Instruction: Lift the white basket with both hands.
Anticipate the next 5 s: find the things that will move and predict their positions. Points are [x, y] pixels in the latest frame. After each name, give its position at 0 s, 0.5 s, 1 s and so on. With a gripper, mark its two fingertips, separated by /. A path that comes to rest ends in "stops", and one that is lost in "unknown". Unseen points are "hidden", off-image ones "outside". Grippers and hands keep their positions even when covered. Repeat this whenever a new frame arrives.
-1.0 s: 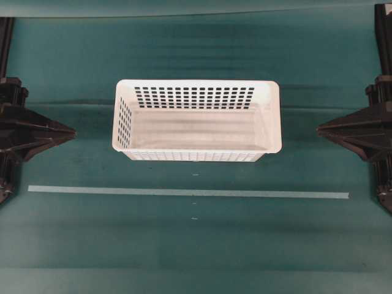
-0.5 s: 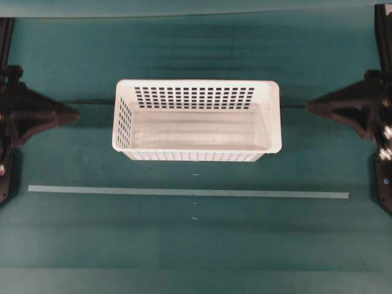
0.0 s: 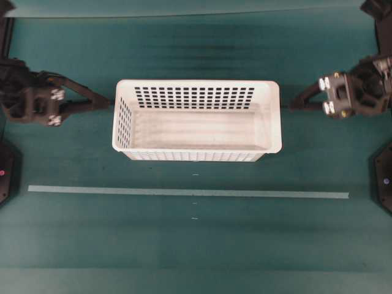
robot's left gripper: [110, 100]/[110, 100] [113, 104]/[113, 104] [112, 102]/[113, 102] [101, 103]/[130, 109] [99, 108]/[136, 115] [109, 117]/[146, 121] [114, 120]/[150, 124] [135, 120]/[142, 121] [137, 121]/[139, 121] [135, 118]/[136, 118] [136, 121]/[137, 121]
robot's right gripper: [289, 103]/[289, 103] [299, 104]/[299, 104] [294, 101]/[295, 101] [268, 98]/[293, 96] [256, 107]/[298, 107] [246, 121]/[285, 122] [244, 123]/[282, 126] [257, 126]/[266, 126] stops

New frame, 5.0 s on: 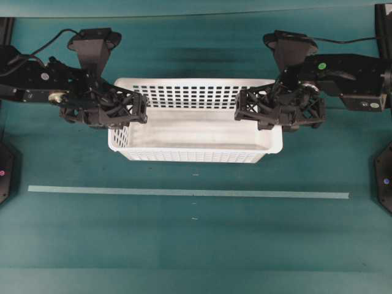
white perforated plastic basket: [195, 120] [197, 137] [196, 154] [194, 169] [194, 176] [194, 178] [195, 179] [195, 180] [195, 181] stops
robot's left gripper: [136, 121]/[137, 121] [138, 138]/[139, 138] [137, 163]/[138, 163] [134, 177]/[135, 177] [131, 178]/[132, 178] [130, 183]/[131, 183] [133, 185]/[134, 185] [135, 186]/[135, 186] [134, 186]/[139, 187] [122, 184]/[156, 190] [113, 179]/[146, 185]
robot's right gripper: [260, 125]/[267, 126] [261, 138]/[268, 138] [264, 166]/[271, 167] [262, 181]/[269, 181] [259, 182]/[266, 182] [258, 186]/[265, 186] [260, 186]/[267, 186] [257, 186]/[264, 186] [251, 187]/[267, 186] [236, 187]/[275, 184] [250, 176]/[290, 175]

